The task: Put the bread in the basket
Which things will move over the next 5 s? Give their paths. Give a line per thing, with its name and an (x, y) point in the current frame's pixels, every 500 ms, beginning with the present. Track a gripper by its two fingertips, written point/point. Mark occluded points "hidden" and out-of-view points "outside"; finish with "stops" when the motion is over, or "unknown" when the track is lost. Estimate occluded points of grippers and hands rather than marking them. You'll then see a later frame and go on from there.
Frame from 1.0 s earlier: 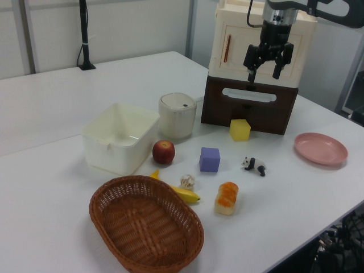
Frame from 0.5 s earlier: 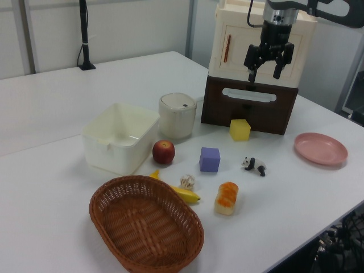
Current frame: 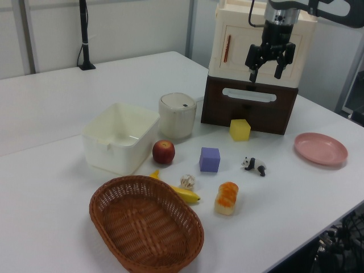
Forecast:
golden bread roll: (226, 198) (226, 198) (226, 198) (226, 198) (226, 198) (226, 198) (226, 198) (227, 198) (226, 192) (200, 156) (169, 168)
gripper: (277, 78)/(254, 81) (275, 95)/(249, 97) (267, 130)/(238, 129) (256, 165)/(227, 165) (242, 181)/(215, 183) (237, 183)/(211, 187) (241, 187)/(214, 188) (243, 194)/(216, 194) (232, 196)/(224, 196) (204, 152)/(198, 151) (166, 168)/(159, 168)

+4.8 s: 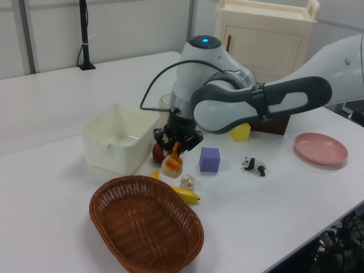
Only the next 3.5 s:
golden bread roll: (173, 160) (157, 187) (149, 204) (126, 205) stops
gripper: (176, 157)/(169, 157) (160, 184)/(151, 185) (171, 181)/(140, 183) (177, 165)/(146, 167) (224, 119)/(198, 127) (253, 100)/(229, 107) (264, 90)/(241, 95) (261, 93)/(238, 98)

